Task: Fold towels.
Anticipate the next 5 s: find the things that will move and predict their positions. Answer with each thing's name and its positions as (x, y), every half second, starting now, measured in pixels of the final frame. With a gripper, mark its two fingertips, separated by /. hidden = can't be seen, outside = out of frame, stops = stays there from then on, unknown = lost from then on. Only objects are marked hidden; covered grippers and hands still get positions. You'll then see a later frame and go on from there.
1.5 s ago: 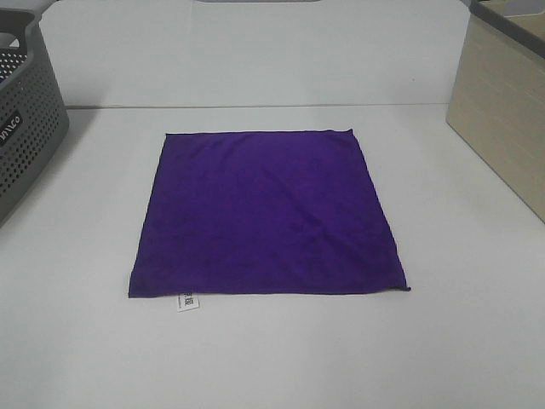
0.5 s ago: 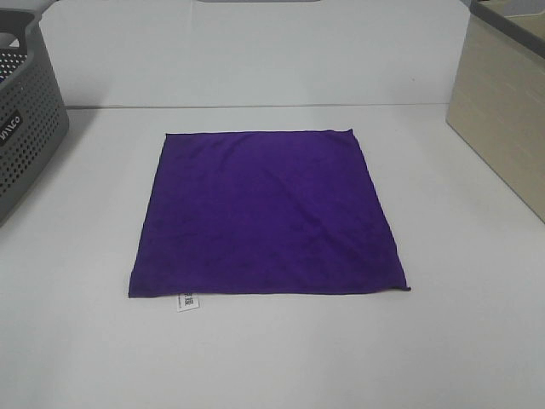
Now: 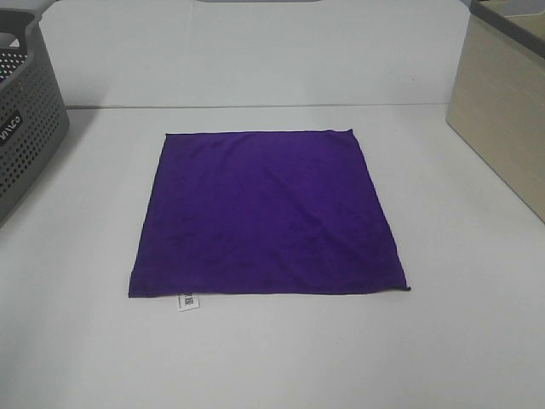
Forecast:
purple towel: (265, 216) (265, 216) (265, 216) (265, 216) (265, 216) (265, 216) (266, 216) (271, 215) (275, 214) stops
left gripper: outside outside outside (120, 278)/(53, 280) (125, 275)/(60, 279) (137, 274)/(72, 277) (169, 272)/(107, 274) (192, 268)/(141, 273) (216, 265)/(174, 272) (222, 267)/(195, 273) (209, 274)/(199, 279)
right gripper: outside outside outside (431, 232)/(476, 264) (404, 242)/(446, 270) (388, 232)/(427, 261) (361, 231)/(396, 258) (360, 237)/(390, 260) (358, 244)/(384, 261) (361, 251)/(379, 264) (371, 259)/(375, 268)

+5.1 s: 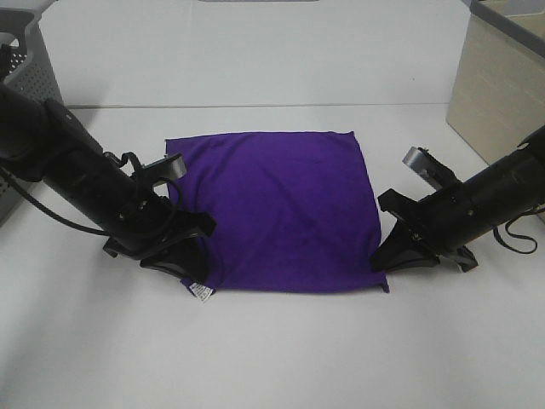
purple towel: (278, 212) (276, 188) (273, 163) (271, 151) (269, 155) (266, 158) (265, 158) (265, 158) (271, 159) (264, 150) (262, 143)
left gripper: (207, 275)/(200, 279) (210, 210)/(204, 216) (213, 145)/(208, 152) (216, 115)/(210, 122) (219, 123)/(213, 130) (198, 140)/(160, 144) (159, 149)/(113, 156) (171, 148)/(137, 166) (209, 162)/(183, 167) (210, 125)/(196, 129) (220, 95)/(214, 100)
right gripper: (372, 260)/(375, 268) (370, 194)/(373, 201) (368, 127)/(371, 135) (362, 100)/(366, 106) (352, 116)/(356, 121) (351, 131)/(384, 134) (355, 111)/(404, 117) (360, 114)/(409, 119) (363, 118)/(413, 122) (368, 118)/(419, 122) (373, 111)/(425, 115)

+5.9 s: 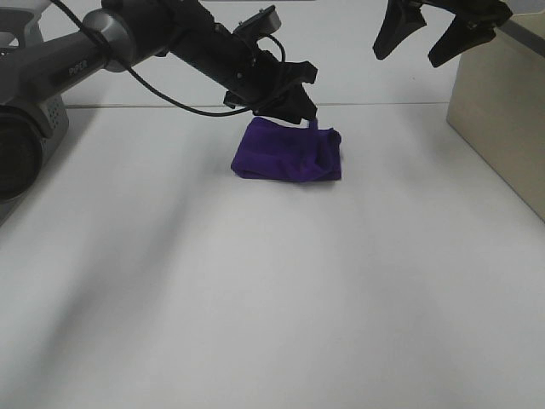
left gripper: (313, 114)/(302, 120) (261, 88)/(229, 88) (208, 62)/(156, 55) (154, 35)/(95, 28) (153, 31)/(94, 23) (152, 31)/(94, 23) (153, 31)/(95, 23) (63, 10)/(22, 1) outside outside outside
right gripper: (379, 55)/(434, 63) (369, 38)/(425, 49) (359, 20)/(415, 34) (263, 115)/(310, 110) (266, 164)/(308, 156) (295, 166)/(336, 159) (305, 141)/(343, 132) (387, 15)/(429, 8) outside outside outside

